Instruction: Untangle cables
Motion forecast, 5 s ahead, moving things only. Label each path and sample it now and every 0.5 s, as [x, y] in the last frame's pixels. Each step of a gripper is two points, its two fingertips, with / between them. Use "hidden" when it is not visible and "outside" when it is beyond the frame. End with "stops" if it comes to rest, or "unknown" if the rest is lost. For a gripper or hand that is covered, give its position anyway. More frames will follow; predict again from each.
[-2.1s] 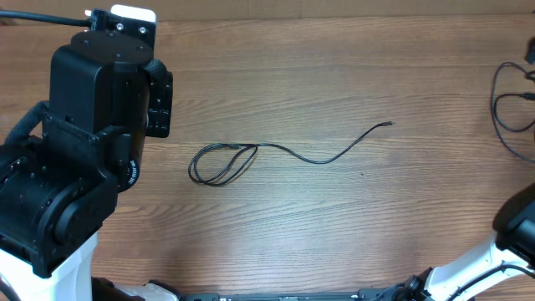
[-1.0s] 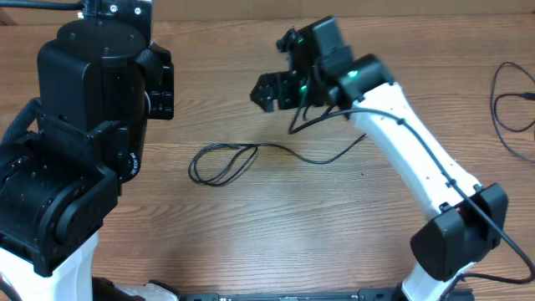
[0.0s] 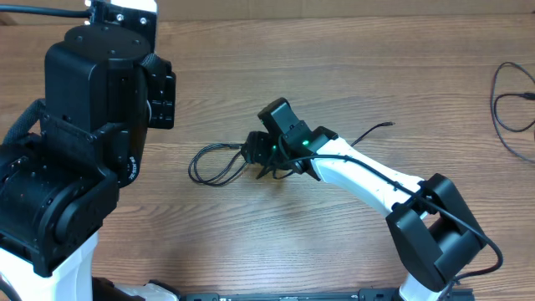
thin black cable: [261, 158] [261, 158] [260, 158] [263, 155] [295, 118] [354, 46] [393, 50] [481, 99] [517, 116] [506, 118] [498, 120]
robot's left gripper: [123, 59]/[156, 63] [123, 59]/[156, 64] [123, 59]/[156, 64] [123, 61]/[156, 66] [121, 62]/[156, 67] [118, 62]/[152, 67] [115, 64]/[146, 68] [115, 52]/[147, 55] [115, 55]/[146, 59] [117, 56]/[147, 59] [113, 48]/[150, 52]
robot's right gripper: [244, 151]/[263, 155] [232, 161]/[252, 164] [233, 160]/[253, 162] [244, 161]/[244, 161] [272, 37]/[272, 37] outside outside outside outside outside [533, 68]/outside

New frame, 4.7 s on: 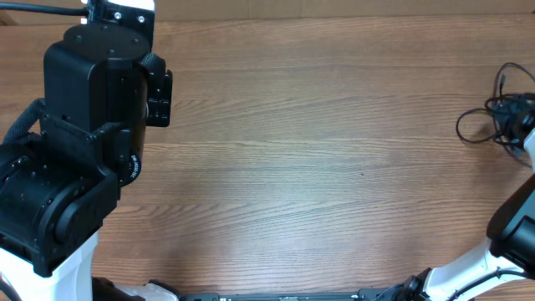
thin black cable: [498, 120] [498, 120] [498, 120] [498, 120] [498, 120] [504, 120] [513, 120] [515, 119] [512, 118] hidden hidden
robot's left gripper: [116, 56]/[147, 59] [113, 47]/[151, 51] [112, 44]/[152, 48] [112, 47]/[152, 52] [112, 37]/[151, 41] [112, 38]/[152, 42] [112, 38]/[151, 43] [112, 38]/[151, 43] [117, 47]/[152, 51] [139, 13]/[158, 16] outside
robot's right gripper: [501, 107]/[518, 134] outside [453, 82]/[453, 83] [435, 104]/[435, 104] [441, 114]/[441, 114] [461, 123]/[461, 123] [509, 147]/[509, 147] [515, 151]/[515, 151] [499, 79]/[499, 79] outside [413, 7]/[414, 7]

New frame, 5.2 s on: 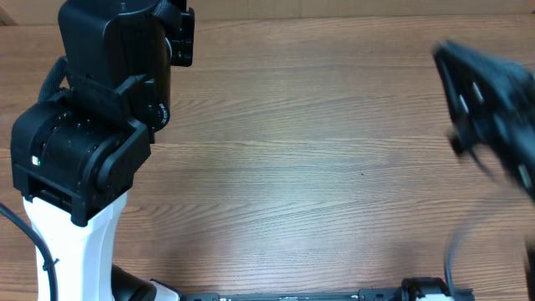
robot's left gripper: outside outside/[161, 4] [136, 19]/[164, 25] [145, 27]/[156, 30] [152, 27]/[156, 28] [149, 24]/[159, 26] [146, 38]/[162, 42] [143, 38]/[164, 45] [144, 32]/[165, 38] [146, 40]/[164, 46] [146, 40]/[163, 45]
robot's right gripper: [446, 57]/[448, 56] [523, 248]/[528, 245] outside outside outside outside [425, 199]/[496, 174] [417, 177]/[483, 160] [466, 159]/[522, 168] [444, 172]/[499, 170] [396, 160]/[444, 157]

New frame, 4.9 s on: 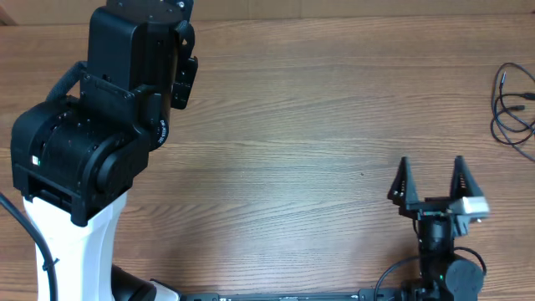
robot's left gripper: [146, 40]/[163, 45] [147, 40]/[163, 45] [141, 37]/[169, 46] [132, 32]/[201, 57] outside outside outside outside/[49, 174] [66, 156]/[149, 168] [125, 152]/[182, 162] [151, 171]/[196, 176]
robot's right gripper: [404, 159]/[453, 156] [380, 169]/[424, 165] stops

